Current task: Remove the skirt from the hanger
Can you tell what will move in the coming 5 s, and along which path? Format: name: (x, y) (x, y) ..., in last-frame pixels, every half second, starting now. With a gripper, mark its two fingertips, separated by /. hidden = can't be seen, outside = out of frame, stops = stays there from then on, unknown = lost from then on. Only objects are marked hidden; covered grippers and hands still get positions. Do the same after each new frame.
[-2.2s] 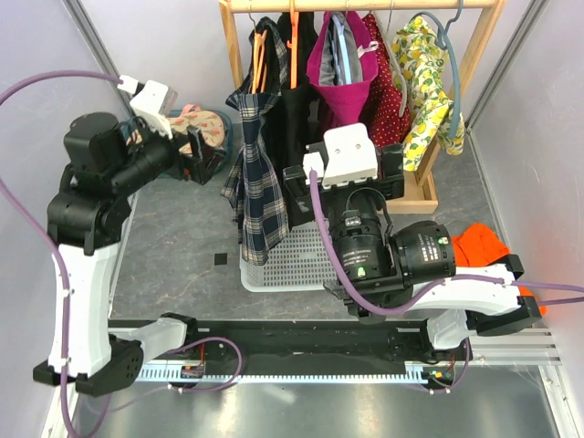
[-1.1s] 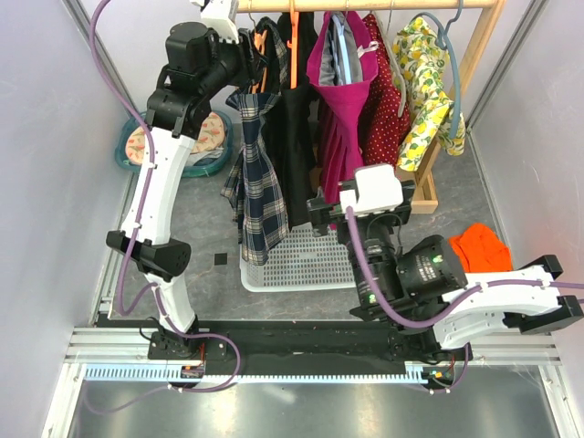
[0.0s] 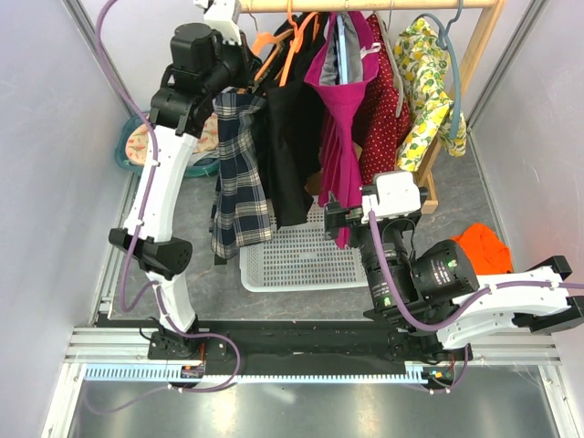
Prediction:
navy plaid skirt: (240, 164) (210, 168) (200, 221) (196, 249) (198, 250) (214, 240) (229, 231) (228, 232) (249, 209) (263, 186) (266, 182)
orange hanger with metal hook: (264, 55) (227, 70) (200, 153) (193, 188) (201, 186) (210, 181) (218, 179) (226, 172) (250, 146) (253, 129) (251, 127)
black pleated skirt: (291, 128) (281, 130) (287, 121) (292, 100) (292, 98) (290, 94) (288, 91) (287, 91) (290, 93) (291, 98) (292, 101)
robot's left gripper: (258, 61)/(258, 61) (215, 70)/(215, 70) (184, 170)/(184, 170) (183, 194)/(183, 194) (187, 192)/(187, 192) (199, 193)/(199, 193) (211, 189)/(211, 189) (237, 176)/(237, 176) (245, 139)/(245, 139) (244, 120)/(244, 120) (243, 122)/(243, 122)
robot's right gripper: (331, 189)/(383, 180) (334, 192)/(385, 185) (314, 175)/(364, 173) (262, 173)/(307, 166) (270, 164)/(302, 162) (285, 159)/(285, 159) (261, 117)/(261, 117) (248, 127)/(248, 127) (231, 180)/(277, 158) (188, 312)/(220, 274) (187, 272)/(221, 245)

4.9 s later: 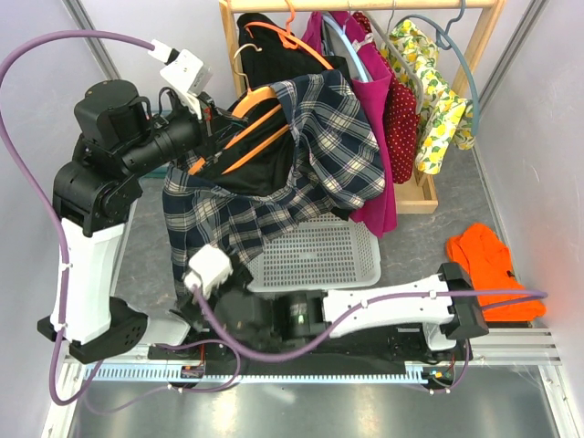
navy plaid skirt: (267, 181) (262, 185) (252, 192) (263, 194) (271, 189) (274, 162) (276, 158) (337, 129) (368, 158) (334, 173) (365, 156)
orange hanger with metal hook: (253, 125) (246, 133) (232, 147) (223, 154) (215, 149) (195, 143) (178, 160) (187, 166) (218, 206) (188, 210) (205, 226)
black pleated skirt: (292, 100) (293, 102) (294, 103) (295, 103) (295, 103) (295, 103) (292, 95) (288, 87) (288, 87) (281, 90) (293, 123)
robot's left gripper: (244, 120)/(244, 120) (241, 124)/(241, 124) (241, 125)/(241, 125) (242, 134)/(242, 134) (239, 129)/(239, 129) (209, 117)/(209, 117) (191, 134)/(191, 134) (196, 140)/(196, 140) (222, 197)/(222, 197) (152, 228)/(152, 228) (178, 239)/(178, 239)
robot's right gripper: (185, 295)/(216, 264) (171, 265)/(193, 247) (154, 279)/(154, 279) (218, 297)/(219, 297) (249, 203)/(289, 178) (254, 208)/(291, 189) (252, 175)/(254, 175) (357, 119)/(357, 119) (373, 117)/(373, 117) (370, 114)/(370, 114) (416, 92)/(416, 92)

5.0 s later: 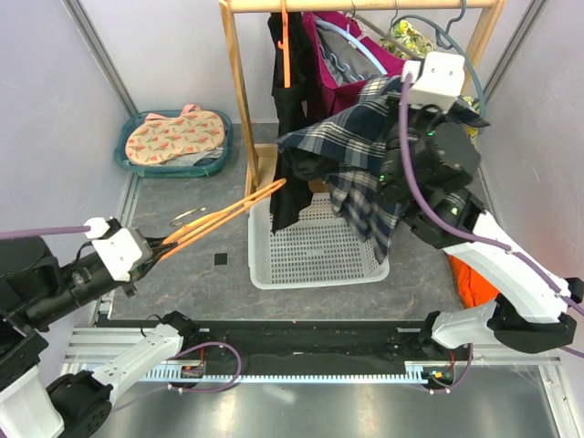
navy plaid skirt: (365, 155) (361, 183) (326, 211) (279, 230) (290, 233) (303, 234) (305, 234) (305, 238) (305, 238) (305, 240) (305, 243)
orange hanger with metal hook: (205, 226) (165, 198) (198, 148) (224, 106) (240, 91) (233, 83) (241, 75) (247, 73) (260, 81) stops
black pleated skirt: (293, 123) (288, 107) (286, 106) (282, 109) (281, 115) (276, 123) (277, 123) (283, 123) stops
robot's left gripper: (178, 239)/(178, 239) (156, 207)/(156, 207) (202, 141)/(202, 141) (219, 99)/(219, 99) (242, 82)/(242, 82) (232, 74)/(232, 74) (245, 58)/(245, 58) (248, 59)/(248, 59) (231, 63)/(269, 74) (162, 46)/(212, 58) (204, 68)/(245, 85)
robot's right gripper: (417, 92)/(417, 92) (405, 101)/(405, 101) (328, 155)/(328, 155) (261, 191)/(261, 191) (317, 200)/(317, 200) (350, 220)/(350, 220) (364, 243)/(364, 243) (355, 248)/(355, 248) (354, 236)/(371, 237) (309, 208)/(331, 206) (310, 207)/(314, 206)

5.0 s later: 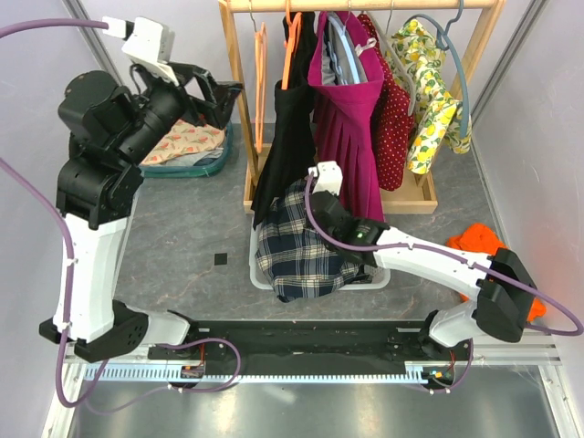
navy plaid skirt: (305, 242) (304, 254) (304, 256) (308, 254) stops
black pleated skirt: (287, 126) (287, 126) (287, 126) (288, 128) (284, 122) (275, 120) (269, 150) (265, 186) (265, 221) (261, 215) (260, 214)
orange plastic hanger: (291, 44) (291, 44) (293, 44) (295, 44) (295, 41) (285, 40) (270, 76) (255, 122) (258, 150) (257, 151) (255, 154)
robot's left gripper: (198, 67)/(240, 83) (277, 59)/(313, 76) (281, 58)/(307, 65) (281, 66)/(309, 76) (288, 74)/(291, 75) (282, 65)/(284, 66) (243, 91)/(246, 92) (226, 146)/(229, 149) (223, 179)/(224, 182) stops
robot's right gripper: (309, 205)/(316, 204) (320, 253)/(320, 253) (322, 255)/(322, 255) (330, 236)/(332, 235) (339, 227)/(341, 226) (342, 225)/(343, 225) (336, 213)/(353, 211) (351, 157)/(377, 157) (349, 113)/(373, 116) (328, 114)/(354, 117) (325, 105)/(348, 108)

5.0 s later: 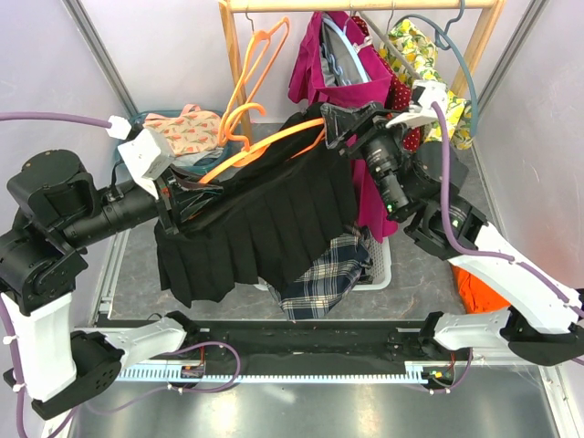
black pleated skirt: (260, 214) (262, 212) (278, 195) (274, 209) (271, 209) (284, 226) (292, 255) (286, 248) (281, 258) stops
orange plastic hanger: (255, 154) (257, 157) (270, 166) (281, 162) (264, 169) (261, 190) (262, 206) (262, 206) (259, 211) (252, 211) (245, 211)
robot's left gripper: (221, 183)/(223, 186) (224, 186)/(226, 189) (247, 190)/(248, 193) (254, 179)/(255, 181) (234, 186)/(236, 188) (228, 211)/(229, 215) (231, 224)/(231, 227) (231, 220)/(231, 223) (229, 221)/(230, 225) (240, 215)/(240, 221) (238, 214)/(239, 219)
robot's right gripper: (325, 105)/(347, 108) (334, 101)/(334, 101) (305, 85)/(305, 85) (298, 121)/(298, 121) (313, 137)/(344, 126) (382, 147)/(423, 116) (321, 188)/(345, 143) (317, 227)/(326, 179) (315, 208)/(316, 202) (307, 209)/(308, 203) (305, 203)/(320, 166)

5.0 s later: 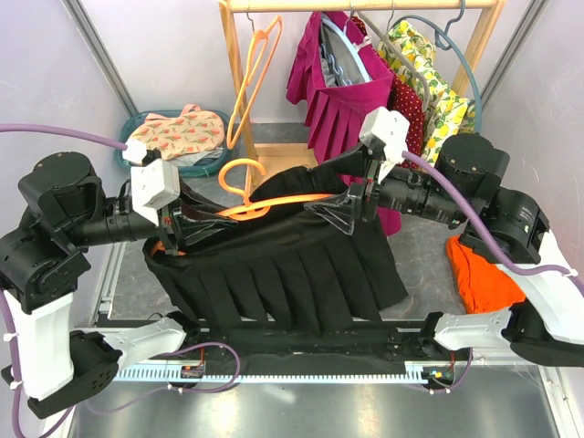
black pleated skirt: (283, 257) (266, 251) (265, 251) (280, 233) (299, 222) (330, 210) (411, 219) (345, 217) (330, 235) (329, 225) (319, 208)
orange plastic hanger: (245, 211) (242, 208) (241, 207) (237, 202) (253, 175) (232, 169) (182, 147) (189, 144) (188, 146) (190, 148) (192, 151)
robot's left gripper: (238, 214)/(239, 219) (233, 209)/(234, 214) (232, 208)/(233, 213) (241, 201)/(243, 206) (263, 154)/(265, 158) (203, 178)/(205, 183) (163, 162)/(166, 166) (172, 149)/(176, 153) (171, 150)/(175, 153) (174, 152)/(178, 155) (176, 154)/(180, 157)
robot's right gripper: (305, 203)/(320, 165) (327, 189)/(352, 149) (306, 182)/(326, 153) (304, 131)/(304, 131) (275, 130)/(275, 130) (371, 104)/(371, 104) (451, 91)/(452, 91) (317, 129)/(317, 129) (305, 163)/(305, 163) (303, 141)/(303, 141) (286, 126)/(286, 126)

